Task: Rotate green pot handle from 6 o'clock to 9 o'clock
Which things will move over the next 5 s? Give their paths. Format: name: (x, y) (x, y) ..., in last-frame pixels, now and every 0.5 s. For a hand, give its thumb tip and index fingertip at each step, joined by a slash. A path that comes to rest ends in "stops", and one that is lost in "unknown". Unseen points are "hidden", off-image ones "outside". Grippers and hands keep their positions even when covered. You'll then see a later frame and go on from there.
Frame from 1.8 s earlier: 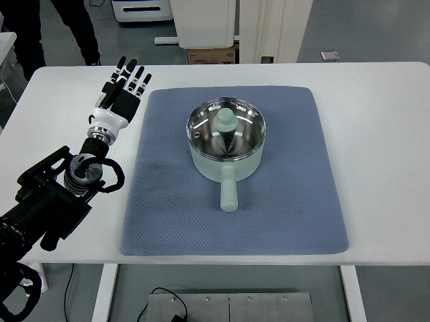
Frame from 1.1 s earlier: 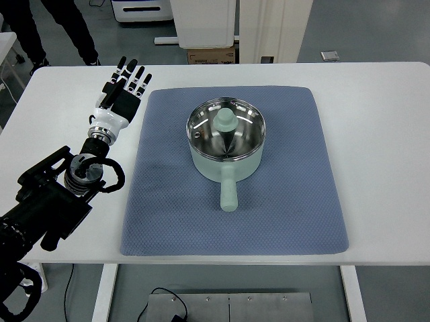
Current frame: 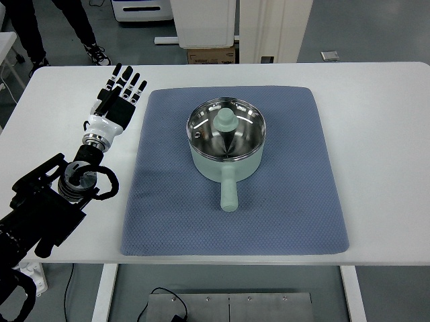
green pot with lid: (226, 144) (226, 144) (226, 144) (226, 144) (226, 144) (226, 144) (226, 144) (225, 146) (224, 146) (221, 144) (216, 140)
black and white robot hand: (119, 88)/(120, 64) (135, 55)/(123, 29) (153, 28)/(134, 0) (177, 39)/(182, 12) (195, 107)/(230, 74) (214, 176)/(278, 135) (213, 213)/(289, 178) (192, 231)/(266, 208) (177, 235)/(248, 218) (158, 227)/(227, 214) (132, 203)/(198, 191)

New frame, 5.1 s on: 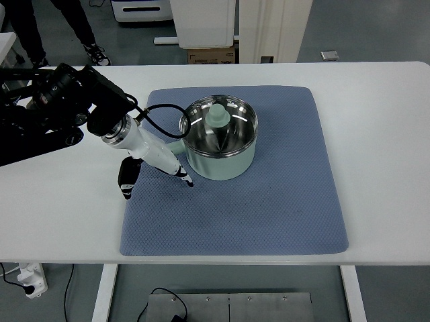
black and white robot hand: (128, 198)/(192, 186) (115, 181)/(177, 166) (121, 191)/(185, 177) (186, 202)/(254, 162) (210, 96)/(237, 36) (179, 42)/(176, 1) (131, 38)/(123, 13) (114, 65)/(103, 47) (126, 77)/(116, 57) (134, 80)/(123, 54) (135, 87)/(125, 60)

